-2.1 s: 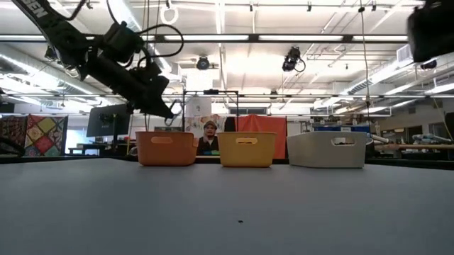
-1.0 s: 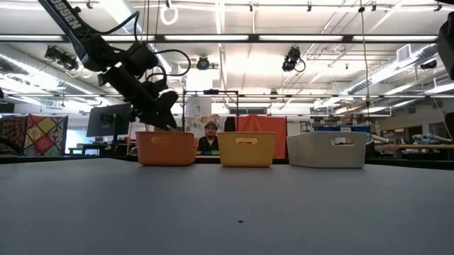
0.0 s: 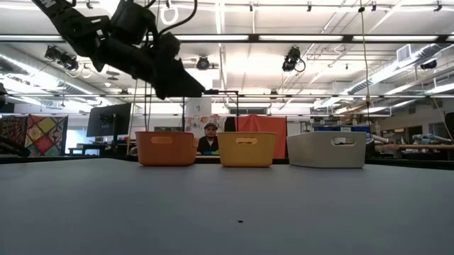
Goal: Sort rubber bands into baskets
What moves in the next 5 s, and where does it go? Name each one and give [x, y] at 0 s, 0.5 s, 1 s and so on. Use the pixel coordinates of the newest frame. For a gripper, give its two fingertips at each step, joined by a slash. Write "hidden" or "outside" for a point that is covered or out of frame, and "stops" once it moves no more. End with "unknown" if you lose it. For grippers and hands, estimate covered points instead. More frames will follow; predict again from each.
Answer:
blue rubber band: hidden hidden hidden [298, 141] [238, 87] [227, 82] [212, 105] [174, 121] hidden hidden hidden
robot's left gripper: [202, 94]/[205, 89] [200, 98]/[203, 94] [200, 99]/[203, 95] [215, 97]/[214, 91] [227, 89]/[223, 81] [231, 96]/[228, 88] [223, 108]/[223, 107] [186, 120]/[186, 120] [170, 131]/[173, 130] [159, 103]/[164, 96] [118, 37]/[108, 21]
robot's right gripper: outside outside outside [301, 131]/[301, 131] [239, 74]/[239, 74] [231, 70]/[231, 70] [233, 81]/[236, 79] [254, 111]/[263, 107] [262, 115]/[271, 110] [275, 72]/[282, 73] outside

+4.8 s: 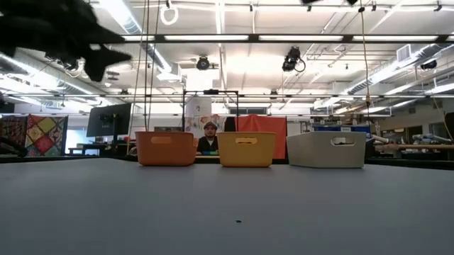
robot's left gripper: [135, 64]/[131, 49] [122, 35]/[113, 20] [123, 31]/[113, 20] [112, 35]/[105, 28] [108, 38]/[106, 36] [109, 44]/[109, 44] [113, 60]/[112, 60] stops
robot's right gripper: outside/[300, 7] outside [367, 14]/[367, 14] [362, 24]/[362, 24] [354, 36]/[353, 36] [366, 36]/[365, 37] [366, 50]/[365, 51] [363, 57]/[362, 58] stops

